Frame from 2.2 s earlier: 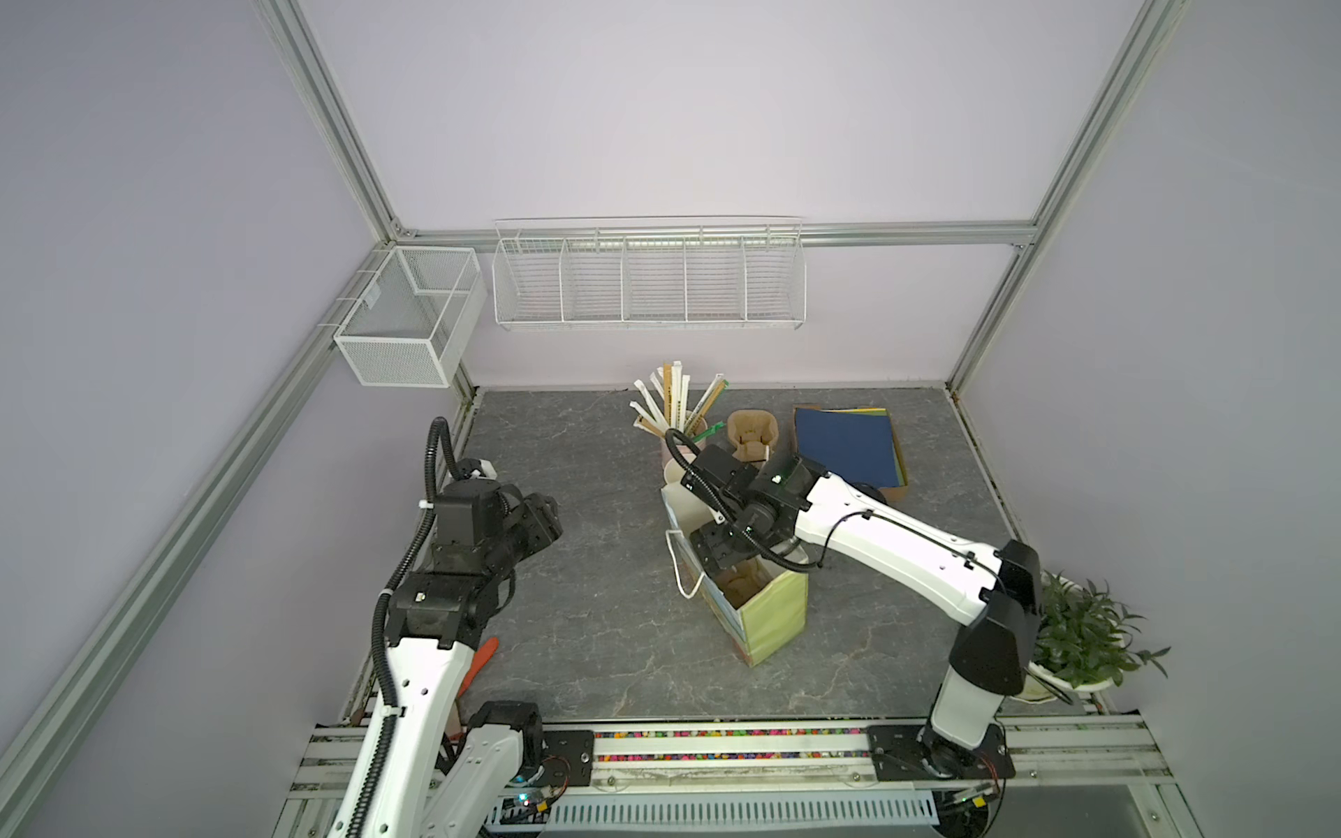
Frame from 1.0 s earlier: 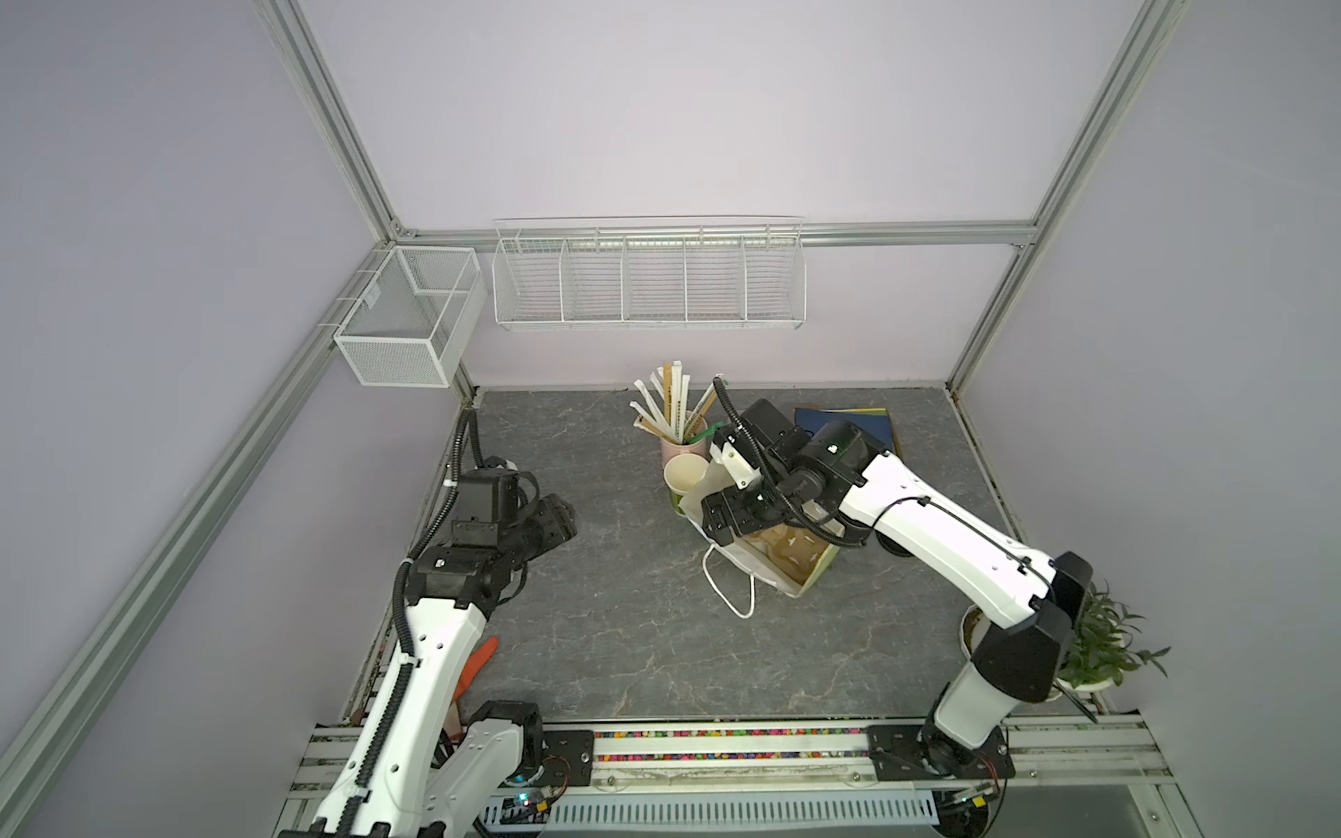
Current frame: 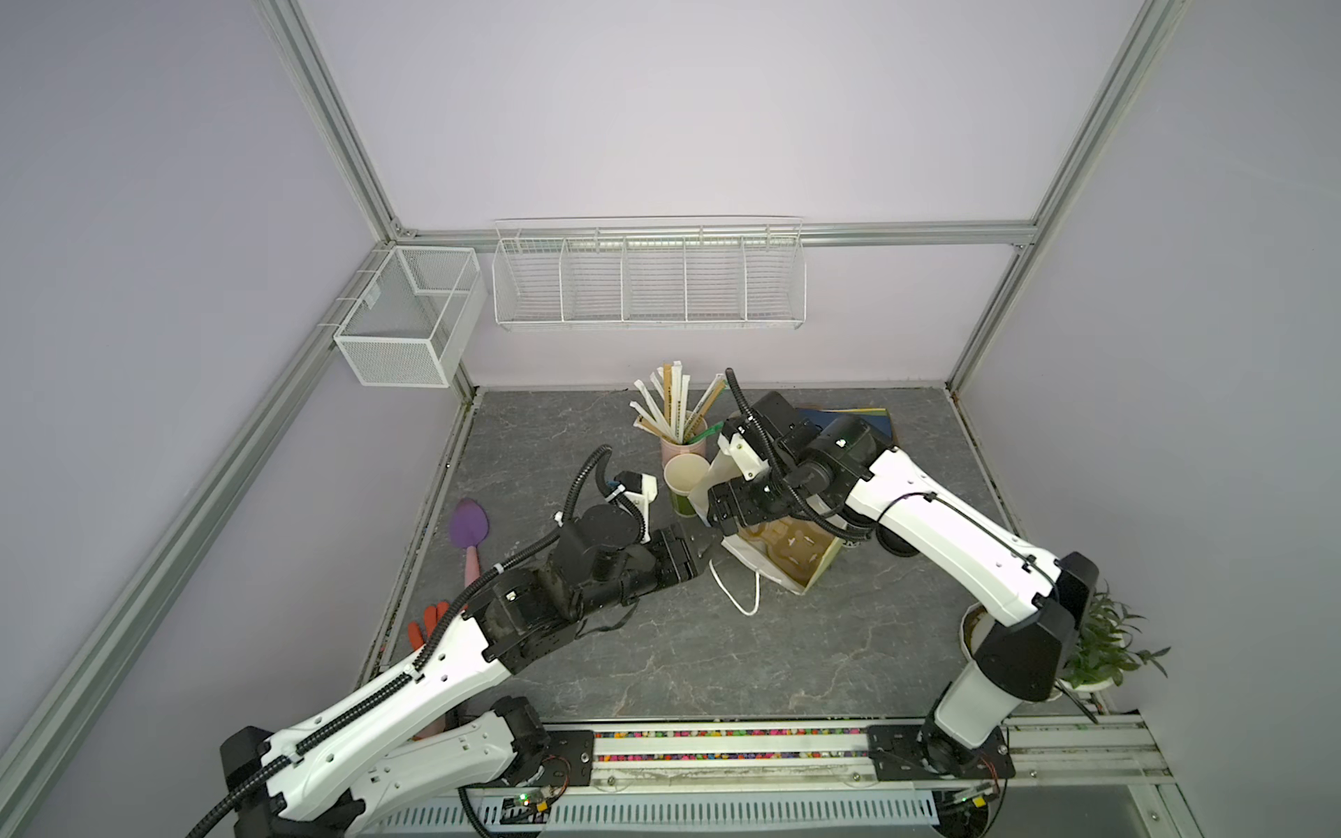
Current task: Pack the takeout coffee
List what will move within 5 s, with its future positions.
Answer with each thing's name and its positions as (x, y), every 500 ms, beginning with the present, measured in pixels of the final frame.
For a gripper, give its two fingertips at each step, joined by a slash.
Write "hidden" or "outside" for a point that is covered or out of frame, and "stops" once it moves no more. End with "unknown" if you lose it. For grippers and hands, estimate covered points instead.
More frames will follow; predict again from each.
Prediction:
brown cardboard cup carrier: (788, 545) (788, 545) (788, 545) (788, 545) (788, 545) (786, 547) (781, 552) (777, 552) (770, 553) (761, 555) hidden
right gripper: (729, 536)/(714, 509) (729, 536)/(714, 509) (729, 536)/(714, 509) (729, 536)/(714, 509) (729, 536)/(714, 509) (725, 534)/(711, 509) (715, 529)/(704, 507) (716, 527)/(710, 512) (712, 517)/(707, 504) (705, 495)/(700, 473) (696, 457)/(705, 425)

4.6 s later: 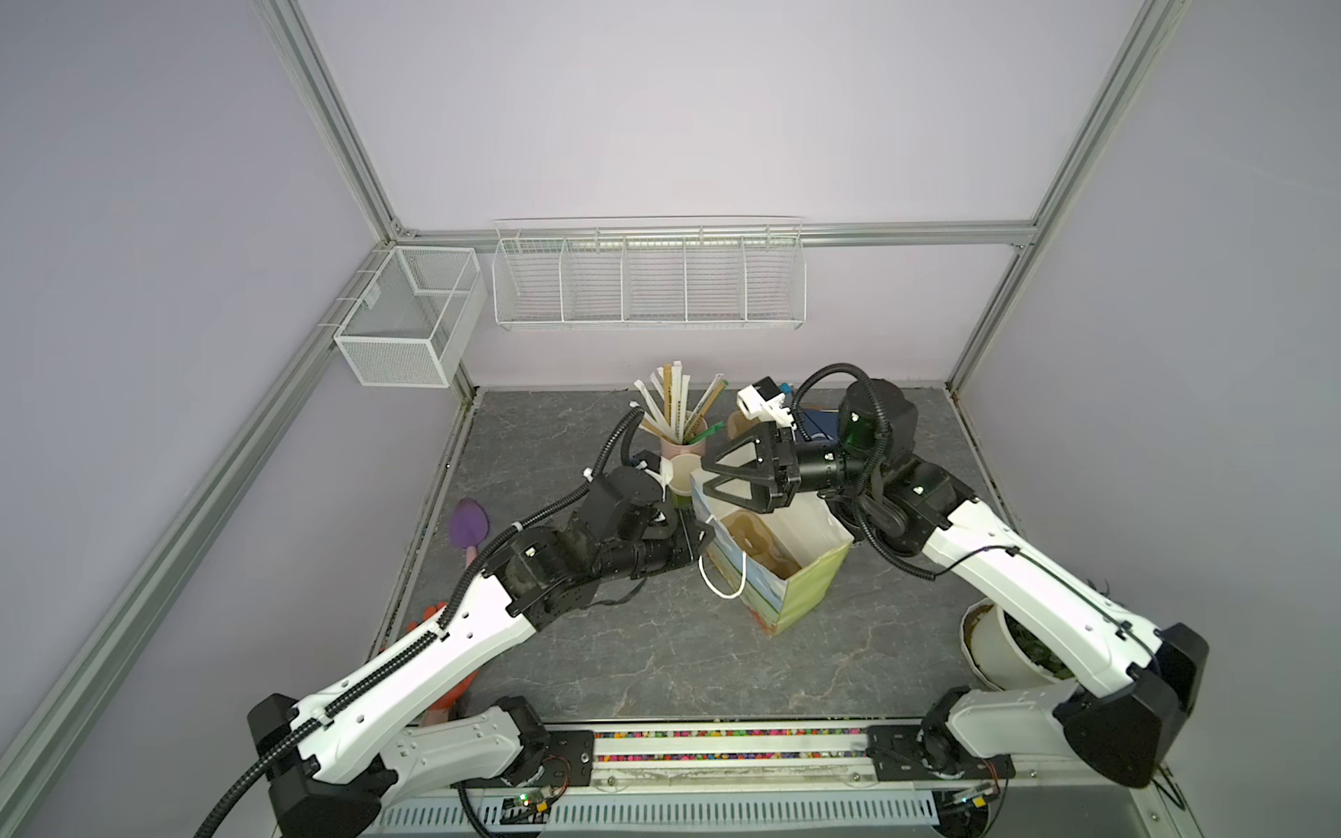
paper gift bag: (773, 545) (748, 549) (748, 545) (745, 545) (741, 545) (738, 545) (737, 547) (737, 548) (747, 543) (761, 539) (768, 533)
brown cardboard cup carrier: (758, 555) hidden hidden (739, 566) (734, 565) (729, 561) (729, 561) (730, 556) (738, 549) (749, 546) (753, 541)
left gripper: (712, 530)/(710, 522) (712, 526)/(710, 517) (712, 528)/(710, 519) (711, 535)/(709, 527) (700, 538)/(698, 530) (684, 536)/(682, 528) (690, 525)/(688, 517) (694, 515)/(692, 507) (703, 510)/(701, 502) (714, 505)/(712, 495) (716, 505)/(714, 493)
right gripper: (704, 490)/(700, 465) (694, 448)/(706, 415) (758, 434)/(752, 416) (785, 487)/(774, 465) (803, 499)/(799, 482) (807, 503)/(805, 489) (791, 523)/(793, 510) (797, 535)/(800, 522) (816, 522)/(818, 508) (823, 510)/(825, 495) (820, 516)/(820, 496)

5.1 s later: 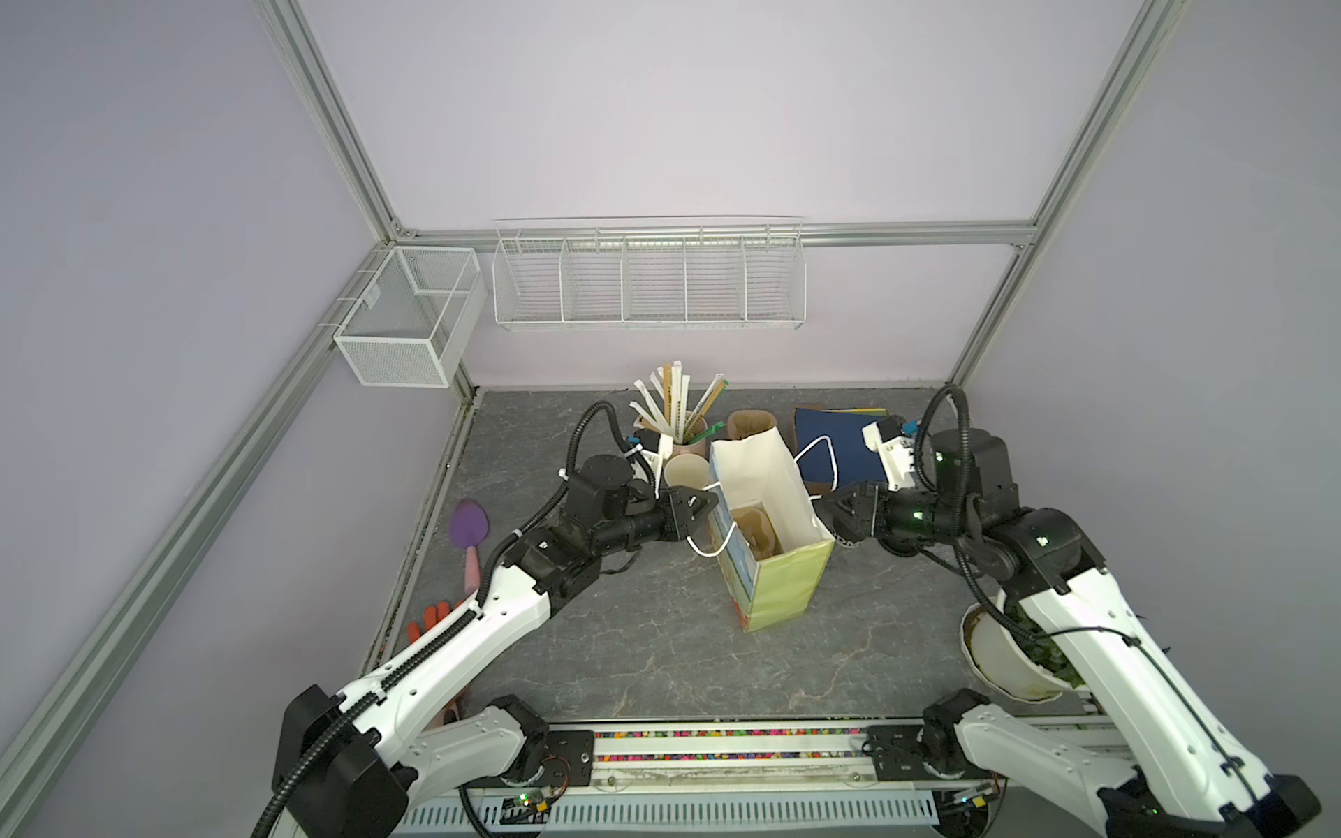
left gripper: (717, 505)/(714, 492) (700, 497)/(700, 469) (631, 515)/(624, 476) (607, 528)/(596, 486) stops
right gripper: (819, 517)/(819, 497) (863, 499)/(863, 461) (888, 494)/(891, 455) (874, 496)/(868, 457) (871, 502)/(851, 464) (873, 509)/(842, 475) (880, 509)/(843, 478) (886, 500)/(847, 468) (882, 509)/(840, 480) stops

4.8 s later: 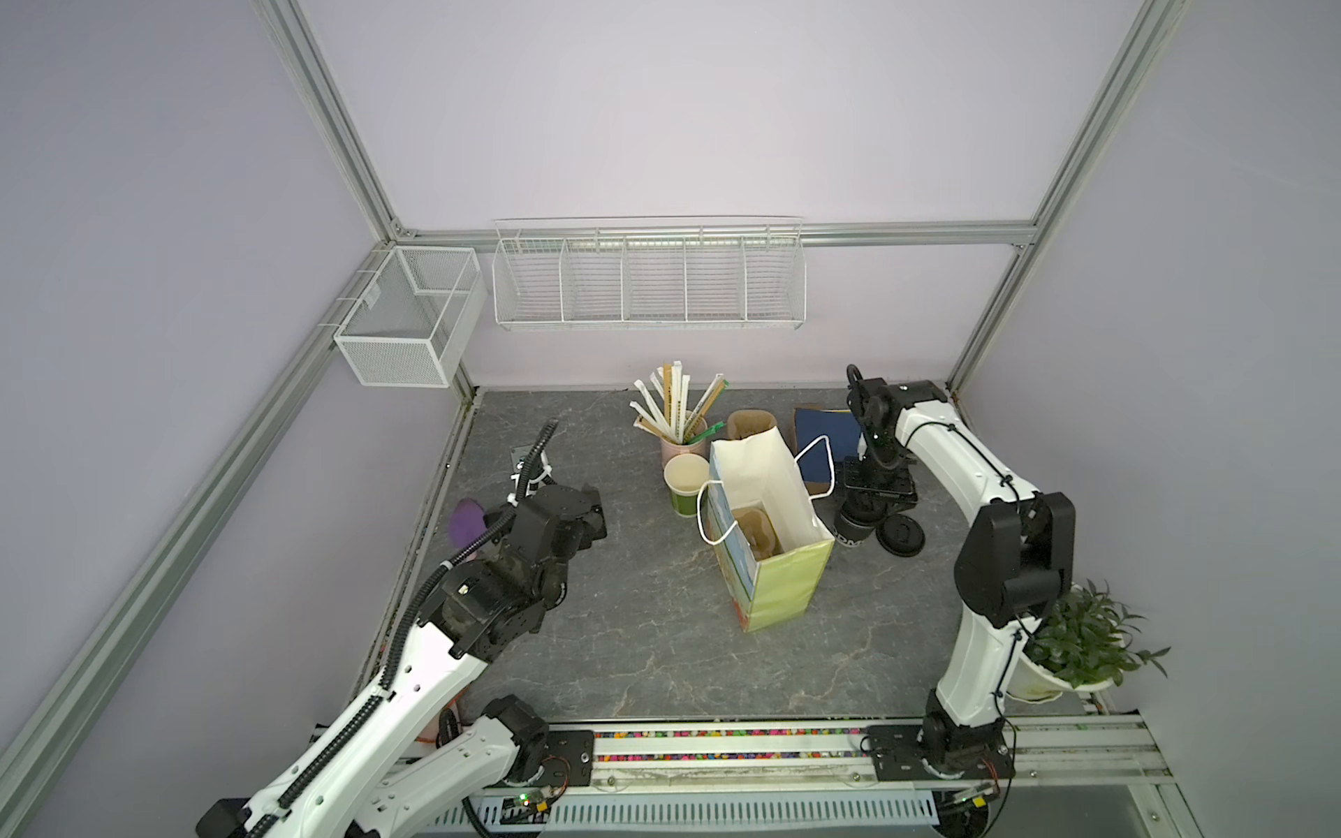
black lidded coffee cup: (857, 513) (860, 513) (863, 513) (865, 513) (866, 514) (867, 516) (869, 517) (877, 507) (892, 503) (877, 487) (814, 475)
right gripper: (882, 513)/(838, 490) (885, 511)/(841, 488) (889, 508)/(845, 485) (891, 507)/(846, 484) (891, 508)/(847, 485) (893, 512)/(848, 491) (896, 515)/(850, 494) (893, 516)/(861, 484) (903, 526)/(895, 479) (891, 522)/(891, 469) (826, 508)/(823, 455)

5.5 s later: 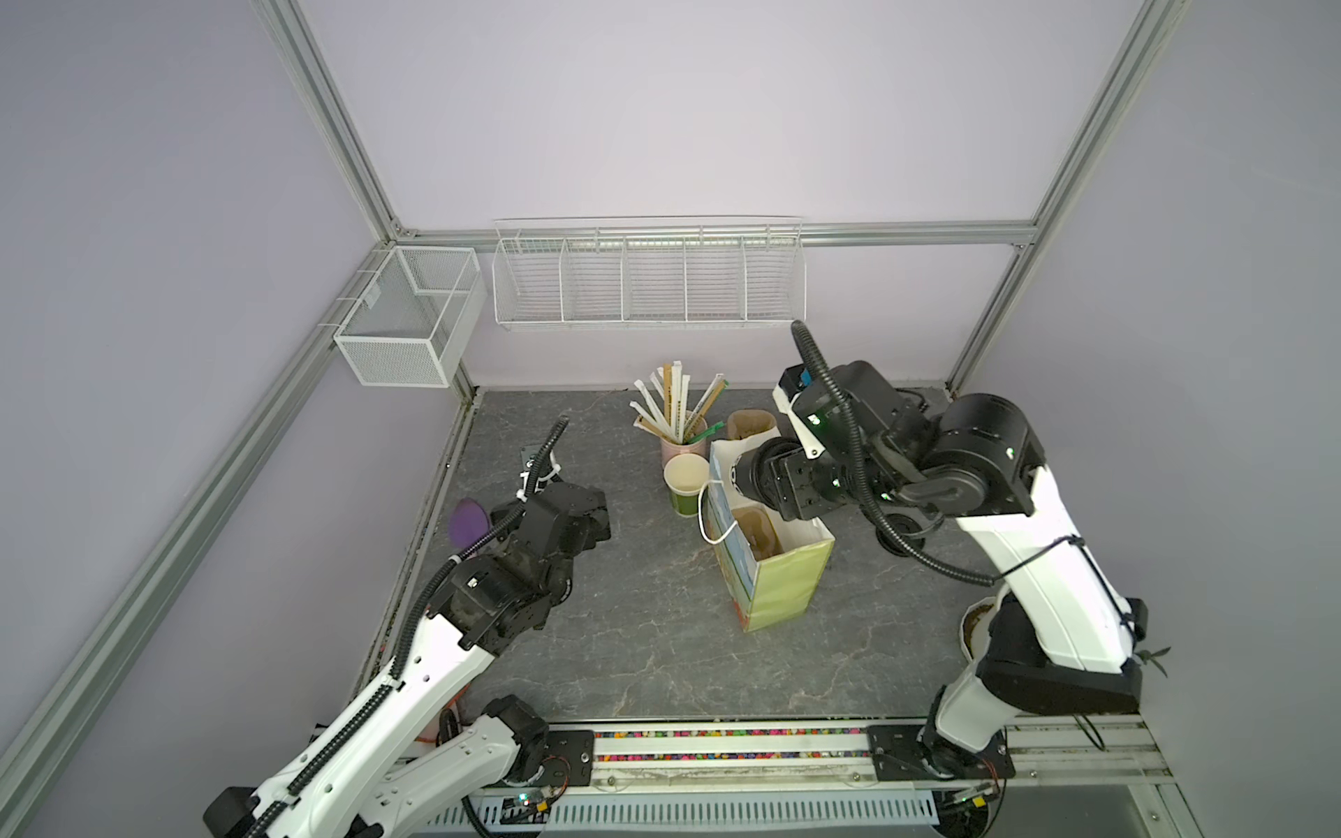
paper gift bag: (769, 532) (769, 532) (769, 532) (769, 532) (770, 534) (774, 544) (777, 554) stops
brown cardboard cup carrier: (754, 541) (754, 541) (754, 541) hidden hidden hidden hidden (767, 561) stops
black lidded coffee cup: (769, 473) (775, 499) (773, 524) (769, 536) (769, 543) hidden hidden hidden hidden hidden hidden
right gripper: (775, 505)/(761, 455) (784, 524)/(758, 482) (792, 541)/(752, 509) (788, 551)/(746, 524) (788, 559)/(747, 532) (791, 570)/(750, 543) (794, 581)/(754, 556) (794, 585)/(754, 559) stops

